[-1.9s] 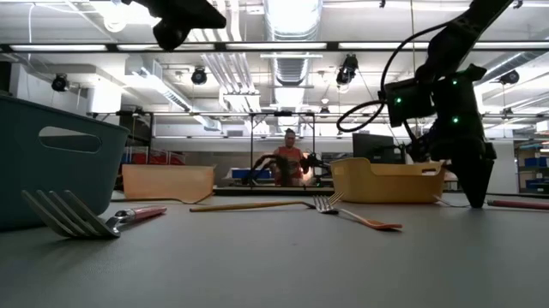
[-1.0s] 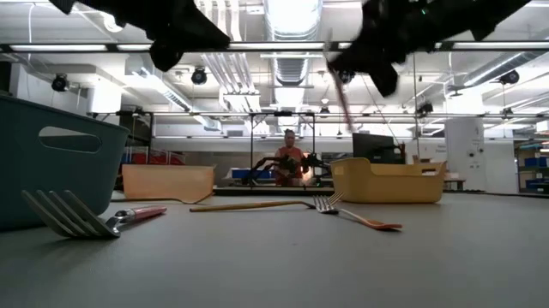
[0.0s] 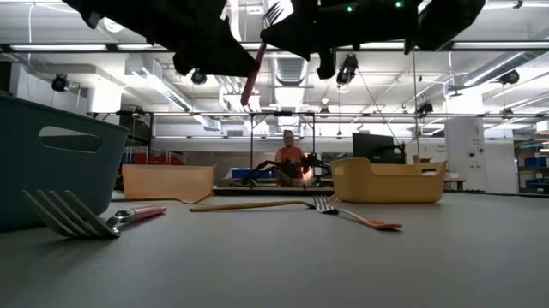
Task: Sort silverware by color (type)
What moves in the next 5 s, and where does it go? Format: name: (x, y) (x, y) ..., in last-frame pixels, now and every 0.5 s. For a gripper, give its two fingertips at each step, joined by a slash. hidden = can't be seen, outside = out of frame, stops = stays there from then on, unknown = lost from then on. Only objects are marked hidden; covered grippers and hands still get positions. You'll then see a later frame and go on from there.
red-handled fork: (258, 56) (256, 52) (253, 47) (246, 47) (232, 52) (232, 49) (236, 45) (238, 42) (246, 63) (261, 80) (272, 84)
robot's left gripper: (251, 73)/(258, 69) (249, 78)/(251, 77) (261, 72)/(262, 71) (234, 67)/(234, 65) (224, 78)/(224, 76) (225, 81)/(225, 79) (236, 65)/(236, 64) (236, 65)/(236, 64) (238, 64)/(238, 50) (240, 67)/(244, 59) (281, 72)/(288, 69)
robot's right gripper: (262, 38)/(262, 39) (250, 35)/(250, 35) (248, 41)/(251, 52) (286, 14)/(283, 33) (283, 17)/(283, 32) (275, 2)/(275, 15) outside/(274, 12) (274, 5)/(274, 6) (279, 23)/(279, 23) (299, 57)/(300, 58) (314, 50)/(314, 50)

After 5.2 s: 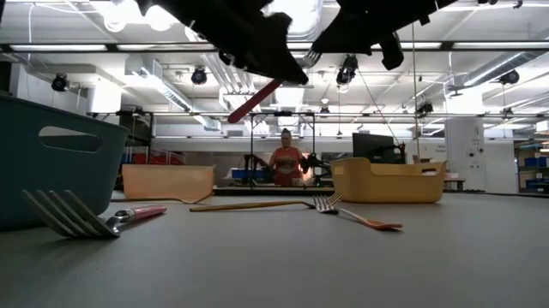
red-handled fork: (274, 85) (276, 86) (268, 81) (188, 58) hidden hidden hidden hidden hidden hidden hidden
robot's left gripper: (295, 78)/(304, 80) (297, 81)/(302, 82) (299, 74)/(300, 74) (234, 78)/(234, 78) (34, 73)/(30, 71) outside outside outside outside outside outside
robot's right gripper: (314, 50)/(314, 50) (315, 52)/(315, 52) (309, 48)/(312, 51) (304, 20)/(314, 40) (307, 30)/(318, 48) stops

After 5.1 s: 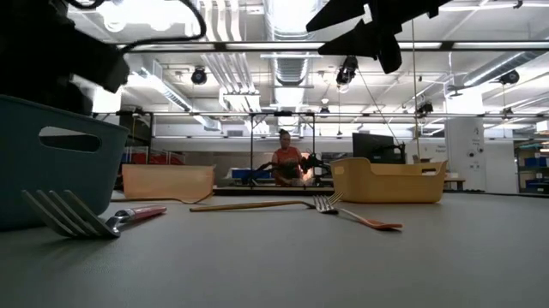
gold fork: (267, 204) (267, 204) (267, 204) (267, 204) (267, 204) (267, 204) (265, 204) (265, 199) (266, 191) (266, 184) (260, 116)
robot's left gripper: (3, 174)/outside (163, 92)/(159, 91) (211, 51)/(210, 49) (264, 100)/(265, 101) (294, 143)/(295, 145) (288, 186)/(290, 189) (278, 199)/(280, 201) (273, 207)/(279, 211) (275, 211)/(277, 213) (274, 196)/(274, 196) (274, 113)/(274, 113)
robot's right gripper: (307, 32)/(318, 52) (288, 28)/(299, 52) (368, 104)/(375, 105) (410, 101)/(410, 101) (396, 92)/(397, 100) (383, 102)/(386, 111) (369, 91)/(374, 102) (364, 86)/(370, 97) (362, 83)/(368, 95) (361, 82)/(368, 95) (357, 82)/(369, 97)

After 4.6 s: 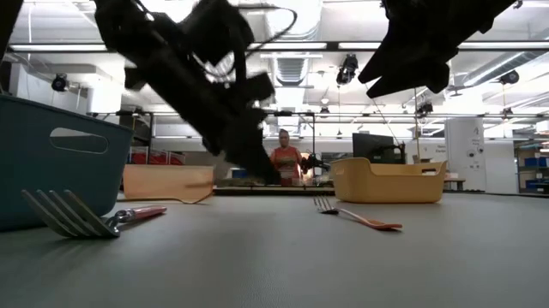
gold fork: (266, 182) (259, 99) (274, 59) (303, 56) (303, 56) (311, 62) (319, 67) (328, 73) (320, 66) (312, 60) (304, 56)
robot's left gripper: (278, 179)/(278, 179) (274, 97)/(274, 97) (292, 57)/(292, 56) (315, 53)/(316, 53) (316, 51)/(317, 51) (317, 57)/(321, 53) (323, 49)/(325, 36) (309, 66)/(311, 54) (310, 66)/(313, 58) (312, 56)/(312, 56) (309, 55)/(309, 55)
robot's right gripper: (361, 83)/(369, 96) (350, 72)/(363, 90) (331, 40)/(344, 61) (333, 41)/(347, 61) (340, 49)/(342, 52) (338, 45)/(339, 45) outside (313, 9)/(313, 9) outside outside outside

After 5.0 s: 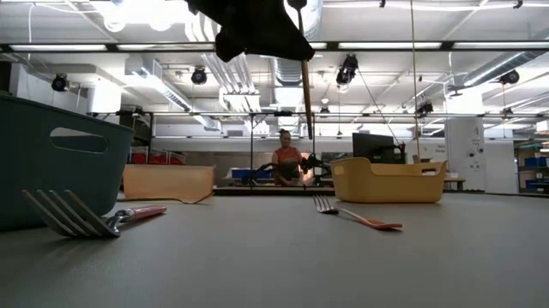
gold fork: (304, 56) (293, 44) (287, 37) (286, 39) (287, 40) (295, 42) (336, 52) (347, 60) (349, 60) (352, 57) (355, 55)
robot's left gripper: (309, 55)/(309, 55) (295, 47)/(295, 47) (292, 41)/(292, 41) (292, 43)/(292, 43) (292, 42)/(293, 42) (293, 42)/(294, 41) (280, 34)/(283, 29) outside (316, 4)/outside outside outside
robot's right gripper: outside outside (288, 2)/(303, 8) (283, 3)/(298, 6) (279, 11)/(291, 14) (275, 11)/(275, 11) (317, 23)/(317, 23) (327, 47)/(327, 47) (327, 53)/(327, 53) (327, 52)/(327, 52) (320, 45)/(322, 47)

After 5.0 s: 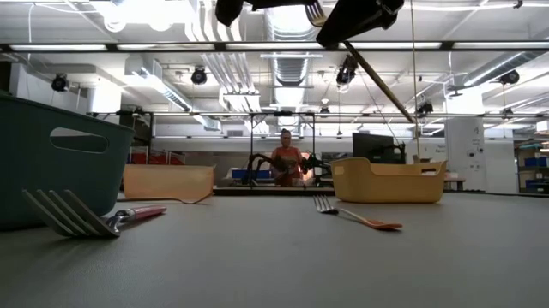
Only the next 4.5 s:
gold fork: (355, 55) (350, 55) (345, 57) (349, 66) (360, 84) (384, 122) (394, 144) (373, 111) (356, 84) (352, 86)
robot's left gripper: outside (301, 2)/(301, 2) (301, 2)/(301, 2) (294, 3)/outside (263, 9)/(271, 3) (246, 31)/(252, 33) (235, 54)/(242, 56) (234, 49)/(240, 45) (236, 41)/(243, 35) (238, 43)/(242, 43)
robot's right gripper: (320, 45)/(322, 47) (320, 41)/(327, 43) (320, 51)/(320, 51) (322, 53)/(322, 53) (342, 82)/(342, 82) (360, 121)/(360, 121) (378, 152)/(378, 152) (360, 101)/(361, 101) (338, 75)/(338, 75) (335, 80)/(335, 80)

